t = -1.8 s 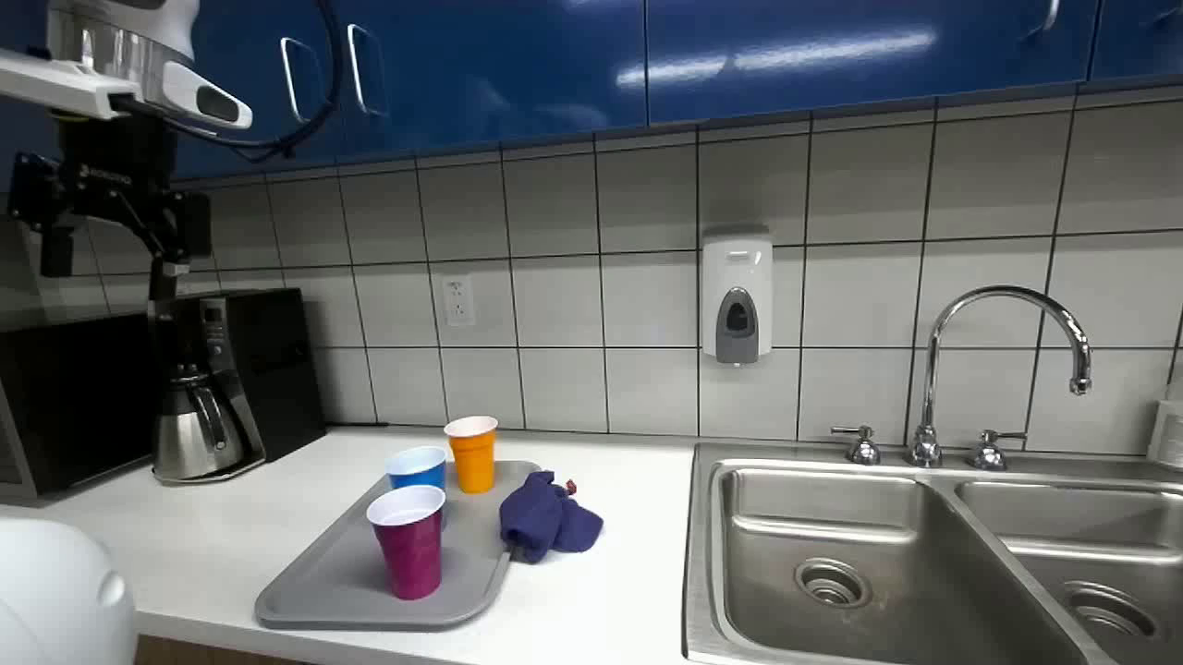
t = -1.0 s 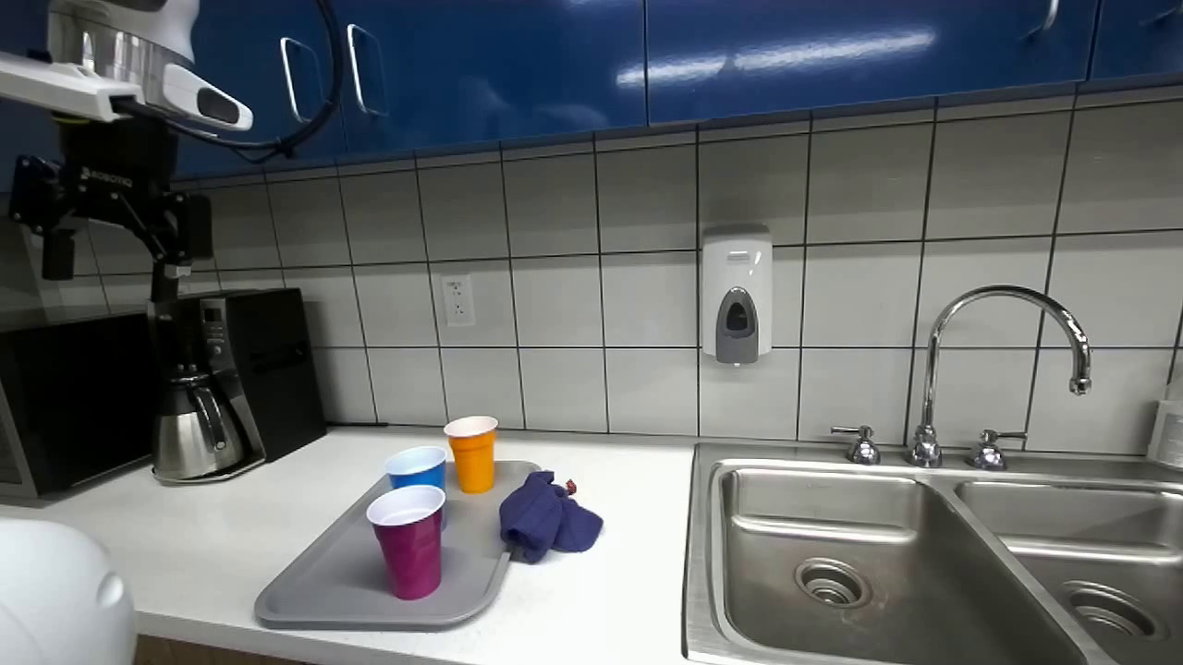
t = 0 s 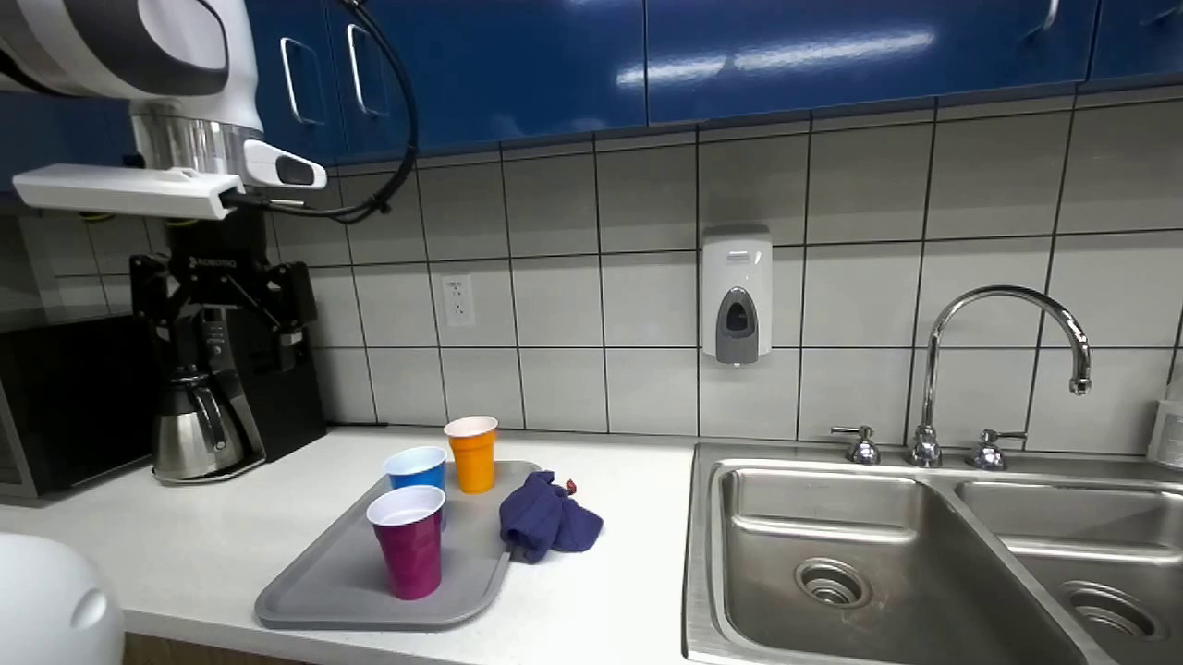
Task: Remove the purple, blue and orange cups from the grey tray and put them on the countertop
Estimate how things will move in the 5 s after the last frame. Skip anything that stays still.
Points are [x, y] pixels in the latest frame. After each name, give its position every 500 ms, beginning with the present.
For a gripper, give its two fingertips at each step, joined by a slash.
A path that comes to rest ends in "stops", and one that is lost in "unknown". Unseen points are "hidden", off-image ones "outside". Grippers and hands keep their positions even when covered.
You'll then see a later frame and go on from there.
purple plastic cup: [408, 541] [408, 541] [408, 541] [408, 541] [408, 541] [408, 541] [408, 541] [411, 542] [417, 540] [429, 531] [458, 517]
gripper: [286, 367]/[194, 364] [367, 384]/[285, 382] [421, 420]/[345, 417] [444, 457]/[372, 455] [457, 490]/[388, 488] [469, 506]/[400, 506] [473, 520]/[410, 522] [458, 528]/[434, 529] [450, 521]/[446, 522] [452, 507]/[449, 507] [472, 481]/[469, 481]

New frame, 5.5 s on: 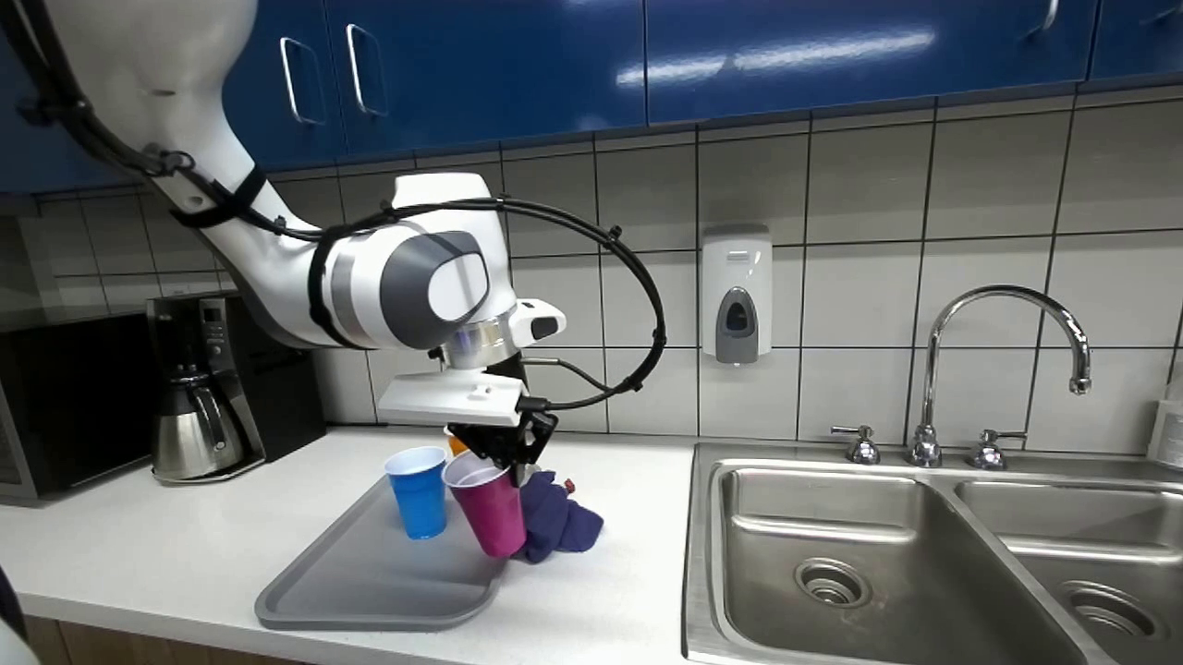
purple plastic cup: [488, 502] [516, 524] [540, 546] [543, 569] [550, 580] [557, 589] stops
gripper: [518, 483]/[514, 482] [553, 504]/[550, 504] [574, 528]/[570, 528] [577, 554]/[574, 553] [581, 574]/[567, 570] [601, 580]/[545, 564] [611, 563]/[539, 543] [609, 514]/[538, 498] [575, 461]/[505, 455] [531, 441]/[465, 441] [519, 438]/[456, 439]

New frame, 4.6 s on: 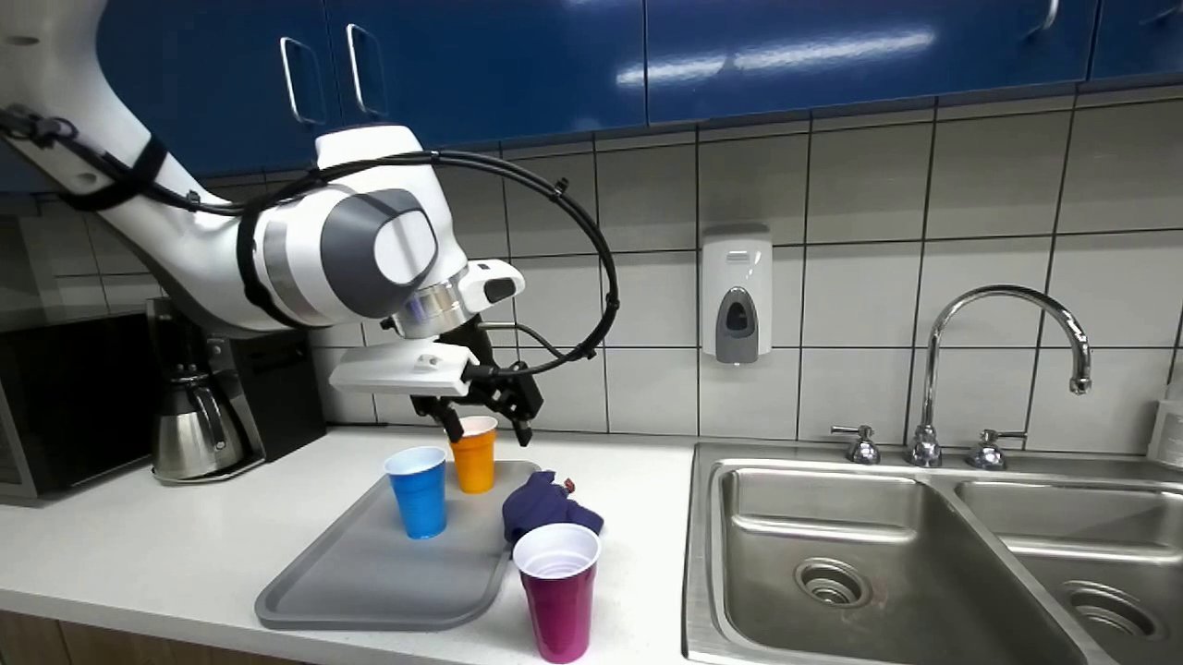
blue plastic cup: [418, 491] [418, 491] [418, 491] [418, 491] [418, 491] [418, 491] [418, 491] [418, 491] [426, 491] [430, 483] [442, 467]
gripper: [525, 440]/[461, 440] [519, 439]/[456, 440] [506, 442]/[447, 440] [481, 446]/[423, 439] [479, 452]/[421, 446] [472, 461]/[415, 455] [474, 474]/[421, 471] [459, 481]/[438, 479] [452, 477]/[451, 477] [455, 472]/[454, 472] [463, 450]/[462, 450]

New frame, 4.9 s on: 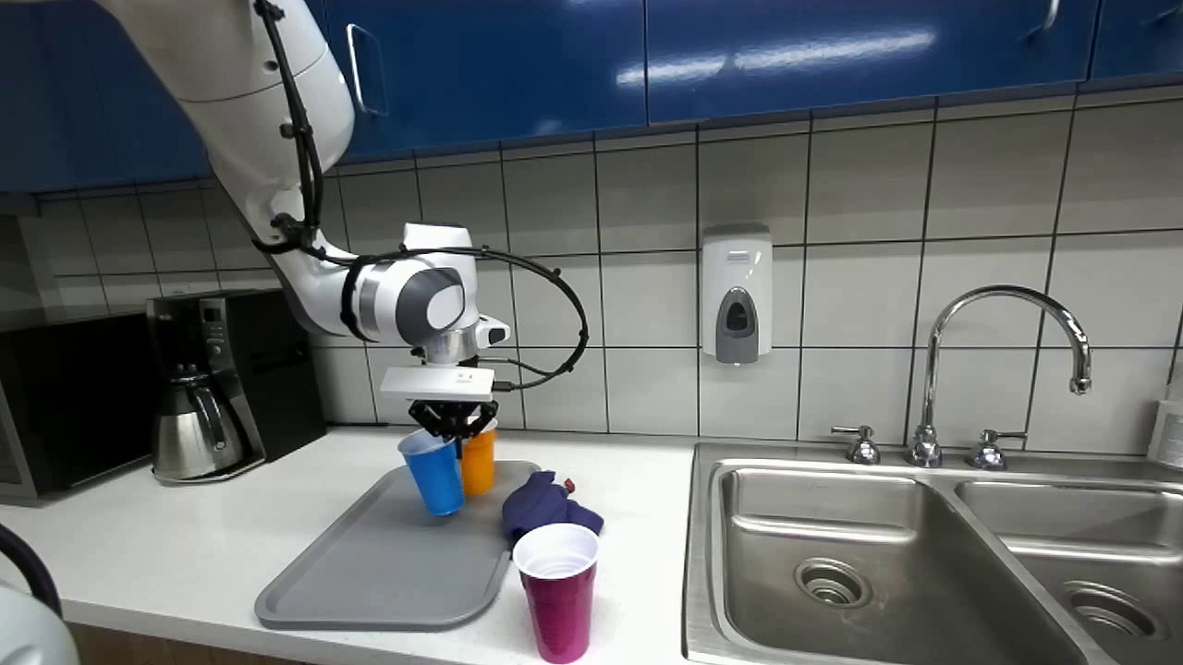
blue plastic cup: [434, 471] [462, 457] [496, 445] [525, 432] [545, 424] [571, 429] [596, 441] [615, 461] [626, 482] [632, 501] [634, 506]
gripper: [460, 456]/[458, 456] [485, 441]/[484, 441] [523, 435]/[522, 435] [547, 418]/[546, 418] [567, 408]/[566, 408] [595, 414]/[593, 414] [620, 427]/[619, 427] [640, 447]/[639, 447] [651, 469]/[650, 469] [658, 489]/[656, 488] [669, 501]/[648, 499]

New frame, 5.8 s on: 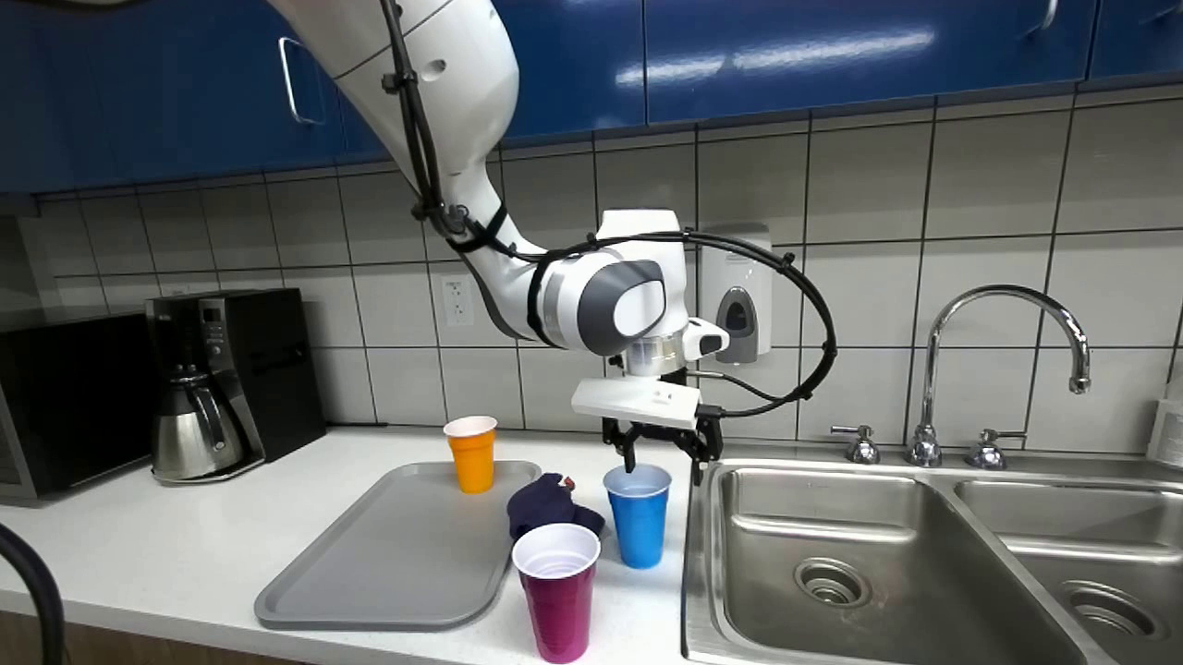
gripper: [697, 482]/[634, 474] [693, 451]/[630, 445] [653, 426]/[592, 424] [605, 416]/[547, 415] [566, 408]/[510, 409] [537, 399]/[483, 401] [519, 405]/[466, 407] [514, 417]/[463, 419] [516, 424]/[467, 426] [519, 433]/[471, 434] [521, 439]/[474, 439]

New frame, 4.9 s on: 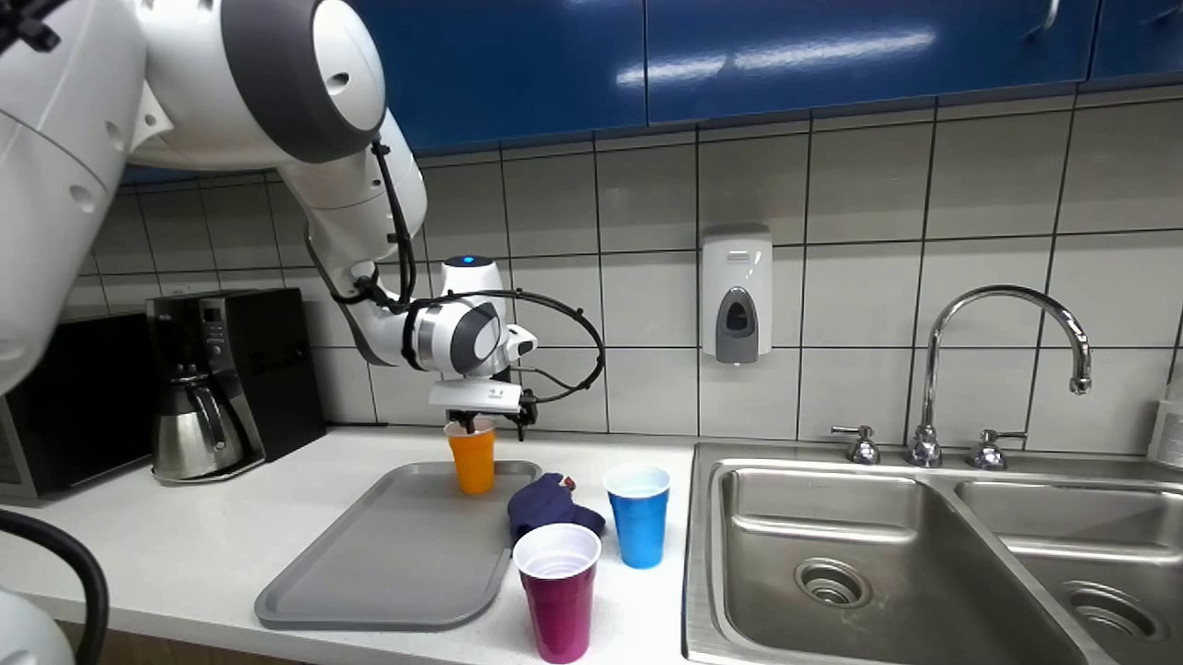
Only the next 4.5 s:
orange plastic cup: [471, 453] [472, 452] [479, 450] [484, 446] [502, 434] [521, 422] [540, 417] [562, 431] [583, 445] [589, 457]
gripper: [520, 437]/[473, 437] [512, 443]/[485, 443] [502, 441]/[500, 441] [505, 435]/[504, 435] [514, 414]/[512, 414] [533, 403]/[531, 403] [563, 404]/[562, 404] [586, 413]/[584, 413] [605, 431]/[604, 431] [613, 447]/[611, 447]

